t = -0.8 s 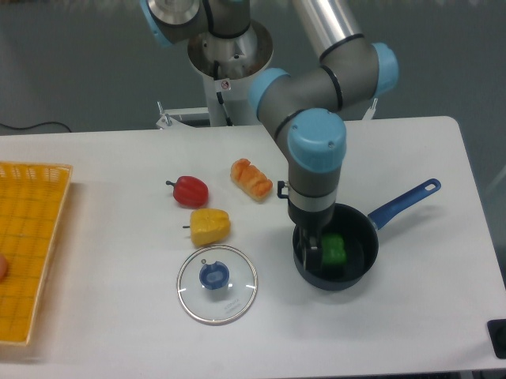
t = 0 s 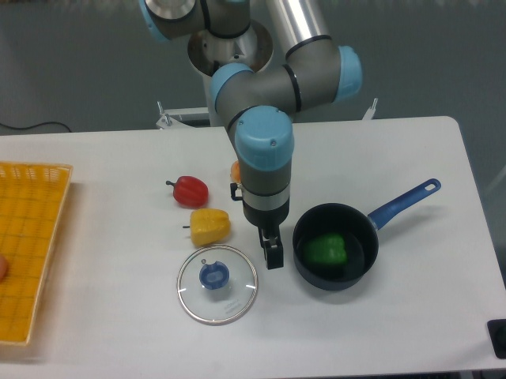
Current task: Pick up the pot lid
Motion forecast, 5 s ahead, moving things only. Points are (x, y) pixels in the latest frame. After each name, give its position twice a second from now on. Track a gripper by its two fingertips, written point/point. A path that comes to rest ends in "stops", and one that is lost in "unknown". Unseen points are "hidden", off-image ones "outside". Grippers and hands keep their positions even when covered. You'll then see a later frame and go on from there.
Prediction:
gripper: (272, 265)/(261, 225) (259, 265)/(246, 226) (245, 273)/(230, 234) (230, 276)/(230, 234) (219, 283)/(223, 241) (220, 288)/(221, 247) (219, 294)/(217, 252) (220, 295)/(217, 254) (220, 295)/(216, 255) (219, 295)/(215, 256) (220, 294)/(216, 259)

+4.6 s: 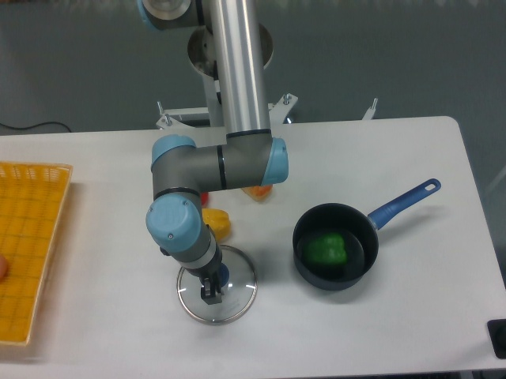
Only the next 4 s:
glass pot lid with blue knob: (217, 284) (217, 284) (217, 284) (216, 284) (216, 285) (215, 285) (210, 280) (207, 276) (207, 273)
gripper: (219, 294)/(216, 258) (219, 294)/(215, 259) (219, 294)/(215, 261) (219, 292)/(216, 263) (220, 287)/(217, 267) (218, 289)/(216, 269) (214, 289)/(211, 268) (211, 277)/(208, 256) (215, 272)/(211, 251)

